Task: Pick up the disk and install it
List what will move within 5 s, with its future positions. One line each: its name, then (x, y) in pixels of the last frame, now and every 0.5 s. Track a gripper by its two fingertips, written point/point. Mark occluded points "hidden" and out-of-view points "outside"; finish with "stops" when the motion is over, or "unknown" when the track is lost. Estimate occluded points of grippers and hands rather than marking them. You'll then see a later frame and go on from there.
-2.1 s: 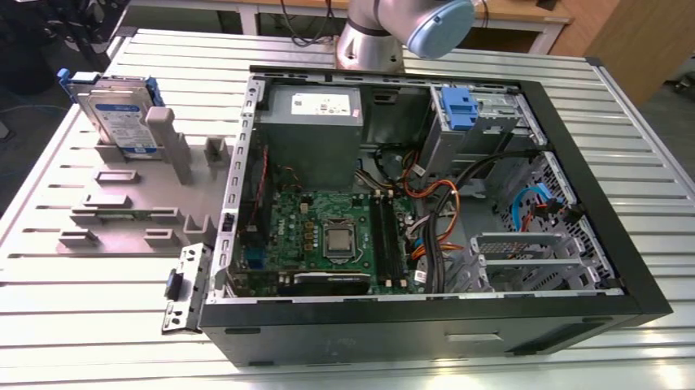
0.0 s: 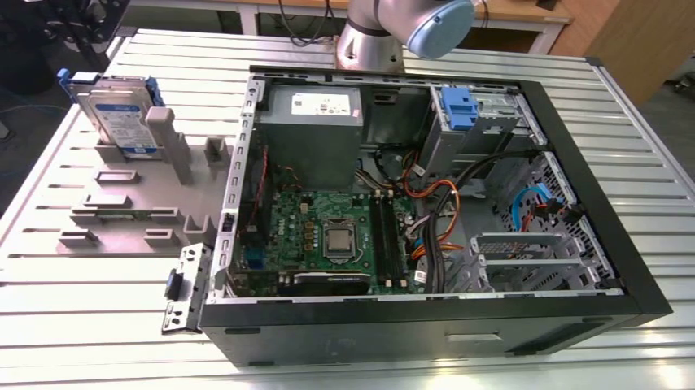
black robot gripper: (96, 70)/(98, 67) (93, 70)/(95, 66) (90, 69)/(92, 66) (86, 68)/(88, 65) (84, 66)/(86, 63) (82, 64)/(84, 61) (80, 62)/(82, 58) (79, 59)/(81, 56) (76, 58)/(78, 55) (72, 58)/(75, 55) (70, 57)/(72, 54)

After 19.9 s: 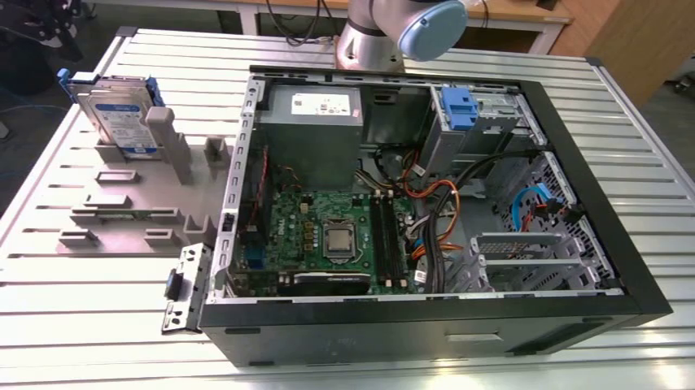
black robot gripper: (78, 61)/(80, 57) (79, 61)/(81, 57) (79, 61)/(81, 57) (78, 61)/(80, 57) (77, 61)/(79, 57) (75, 61)/(79, 57) (70, 65)/(81, 53) (65, 72)/(84, 48) (61, 77)/(87, 43) (62, 81)/(88, 43) (65, 84)/(89, 46)

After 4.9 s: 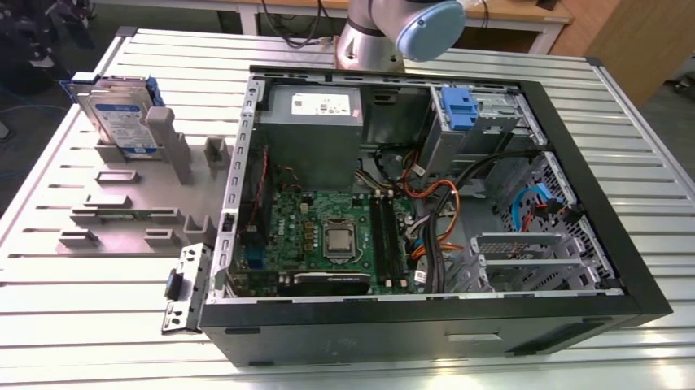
black robot gripper: (64, 83)/(89, 46) (66, 87)/(90, 49) (68, 90)/(90, 52) (69, 92)/(91, 55) (71, 94)/(92, 58) (72, 96)/(92, 60) (74, 99)/(94, 64) (77, 102)/(96, 67) (79, 103)/(98, 70) stops

